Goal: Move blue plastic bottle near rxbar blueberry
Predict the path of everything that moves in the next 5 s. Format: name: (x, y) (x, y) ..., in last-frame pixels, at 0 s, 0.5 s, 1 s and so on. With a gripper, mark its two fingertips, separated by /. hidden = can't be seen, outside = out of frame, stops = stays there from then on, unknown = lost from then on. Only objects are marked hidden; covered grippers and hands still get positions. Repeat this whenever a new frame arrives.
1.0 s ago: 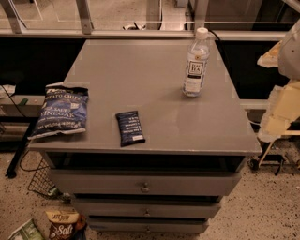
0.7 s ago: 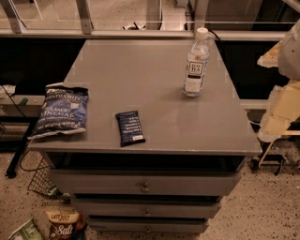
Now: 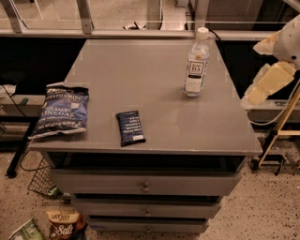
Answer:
clear plastic tea bottle with white cap: (196, 66) (196, 66) (196, 66) (196, 66) (195, 65) (193, 65) (189, 59) (180, 64) (168, 75) (161, 87) (158, 93)
robot gripper: (255, 48)/(244, 105) (242, 46)/(229, 93) (227, 45)/(214, 85) (212, 46)/(201, 84) (201, 49)/(193, 81) (194, 53)/(187, 76) (187, 51)/(181, 70) (178, 56)/(173, 77) (167, 67)/(163, 88) (160, 79)/(156, 100) (156, 84)/(153, 106)

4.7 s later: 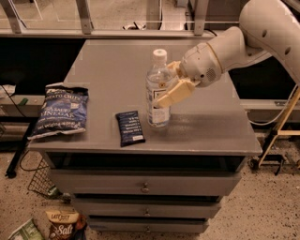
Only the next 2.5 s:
clear plastic tea bottle with white cap: (159, 91) (157, 94) (155, 96) (154, 98) stops
robot gripper: (157, 83)/(154, 104) (156, 85)/(152, 107) (154, 87)/(150, 109) (152, 86)/(152, 112) (153, 78)/(161, 114) (153, 70)/(169, 117)

